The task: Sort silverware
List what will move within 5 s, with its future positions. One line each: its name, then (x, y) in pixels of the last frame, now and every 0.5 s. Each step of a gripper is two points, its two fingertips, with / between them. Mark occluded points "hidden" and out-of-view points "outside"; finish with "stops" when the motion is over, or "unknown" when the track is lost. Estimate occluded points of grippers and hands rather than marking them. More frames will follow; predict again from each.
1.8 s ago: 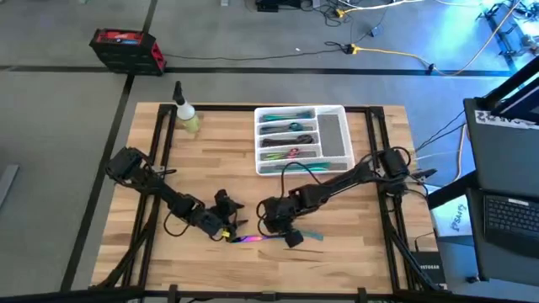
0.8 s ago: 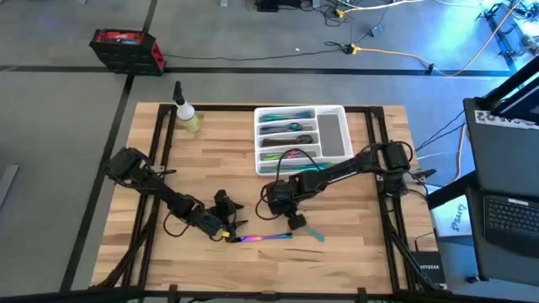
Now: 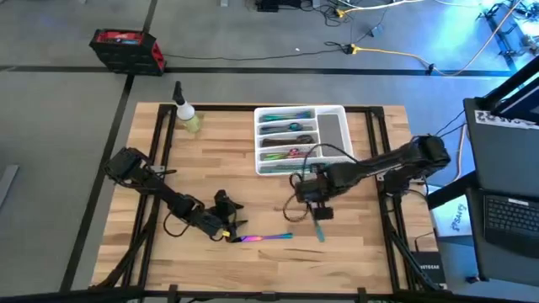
right gripper: (309, 199)/(304, 205) (309, 210)/(307, 215) (310, 220)/(310, 225) (308, 221)/(309, 228) (304, 215)/(305, 225) (305, 213)/(305, 225) (310, 214)/(309, 226) stops

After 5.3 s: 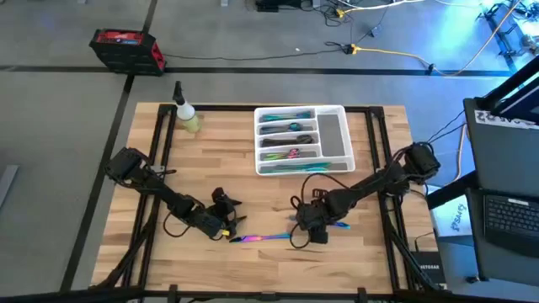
iridescent blue knife: (319, 222) (319, 222) (319, 222) (319, 223) (319, 222) (315, 220) (302, 193) (300, 165) (299, 163) (299, 167) (299, 168)
left gripper: (243, 202)/(248, 216) (243, 202)/(248, 216) (243, 202)/(248, 216) (243, 202)/(248, 216) (243, 202)/(248, 216) (242, 202)/(247, 216) (242, 202)/(247, 216) (242, 202)/(247, 216) (242, 202)/(247, 216) (244, 203)/(249, 217) (251, 211)/(255, 223)
right gripper: (312, 218)/(311, 226) (311, 219)/(310, 225) (311, 219)/(310, 224) (311, 220)/(310, 224) (311, 219)/(310, 223) (307, 216)/(306, 221) (295, 190)/(294, 195) (293, 164)/(293, 168) (291, 161)/(291, 165) (288, 170)/(288, 178) (279, 199)/(280, 210)

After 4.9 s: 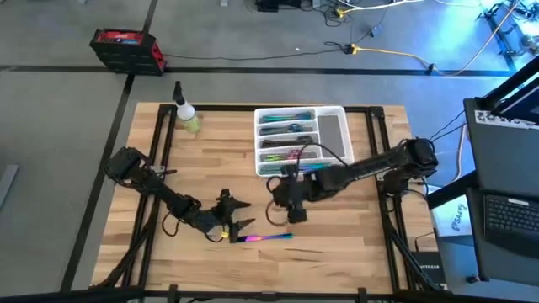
iridescent rainbow knife: (261, 238) (261, 238) (261, 238) (262, 236) (268, 225) stops
left gripper: (251, 205)/(256, 219) (251, 237)/(251, 242) (247, 246)/(247, 249) (241, 235)/(243, 239) (242, 230)/(245, 235) (239, 245)/(242, 250) (236, 255)/(236, 258) (233, 265)/(233, 268) (235, 262)/(234, 265) (238, 260)/(237, 263) (243, 257)/(240, 267)
right gripper: (278, 194)/(279, 205) (282, 218)/(285, 230) (306, 222)/(306, 239) (308, 222)/(309, 239) (309, 220)/(310, 238) (298, 233)/(299, 246) (280, 243)/(282, 250) (263, 242)/(266, 248) (259, 232)/(266, 240) (263, 228)/(271, 235) (265, 227)/(271, 233)

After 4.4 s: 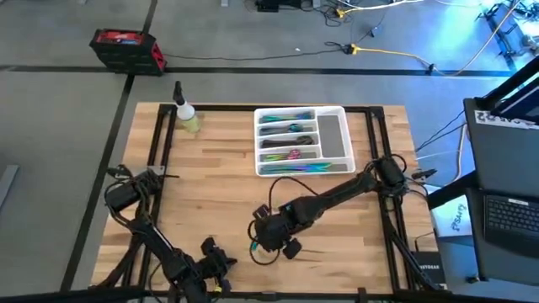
iridescent rainbow knife: (271, 226) (272, 225) (272, 225) (274, 221) (275, 219) (275, 219) (276, 220) (279, 218) (281, 219) (280, 223) (277, 225)
left gripper: (237, 260)/(237, 263) (242, 257)/(240, 266) (247, 254)/(243, 270) (249, 252)/(245, 271) (251, 250)/(248, 266) (252, 246)/(253, 260) (253, 243)/(258, 253) (255, 237)/(262, 244) (256, 236)/(262, 240) (255, 239)/(261, 243) (252, 237)/(263, 249)
right gripper: (263, 228)/(271, 236) (265, 227)/(271, 233) (266, 227)/(271, 231) (268, 223)/(273, 226) (270, 221)/(274, 224) (271, 221)/(275, 224) (272, 221)/(275, 224) (275, 218)/(278, 221) (278, 218)/(280, 222) stops

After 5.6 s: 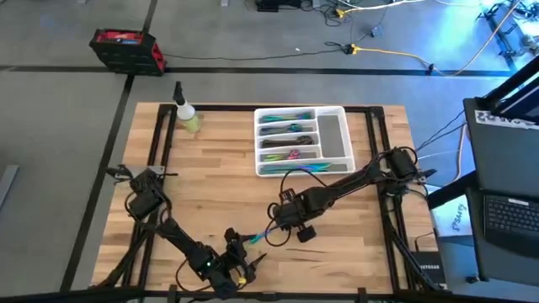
left gripper: (256, 235)/(267, 253) (257, 232)/(266, 250) (257, 230)/(267, 247) (258, 231)/(265, 244) stops
right gripper: (280, 222)/(283, 226) (280, 222)/(283, 226) (280, 222)/(283, 226) (280, 222)/(283, 226) (280, 222)/(283, 226) (280, 222)/(283, 226) (279, 218)/(286, 230) (281, 210)/(288, 225) (288, 199)/(291, 209) (291, 199)/(294, 207) (298, 193)/(301, 202)

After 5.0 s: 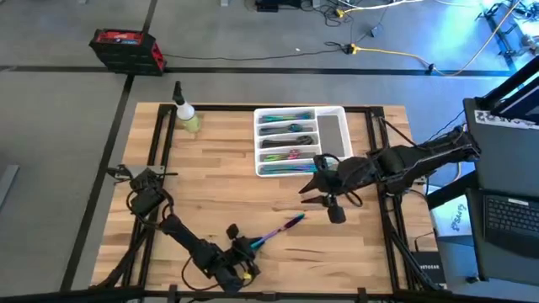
iridescent rainbow knife: (279, 231) (289, 230) (305, 214) (318, 193) (315, 172) (310, 162) (303, 167) stops
left gripper: (262, 237)/(264, 242) (273, 237)/(276, 241) (288, 220)/(290, 225) (302, 195)/(304, 199) (300, 173)/(301, 177) (295, 161)/(296, 166) (288, 163)/(289, 169) (290, 159)/(289, 170) (285, 151)/(284, 164) (257, 139)/(257, 150) (230, 137)/(230, 147)
right gripper: (298, 193)/(301, 202) (299, 191)/(302, 199) (303, 186)/(305, 195) (312, 181)/(315, 191) (314, 174)/(316, 184) (315, 166)/(316, 176) (315, 157)/(315, 167) (316, 153)/(315, 162) (314, 155)/(312, 164) (319, 158)/(318, 167) (332, 161)/(330, 167)

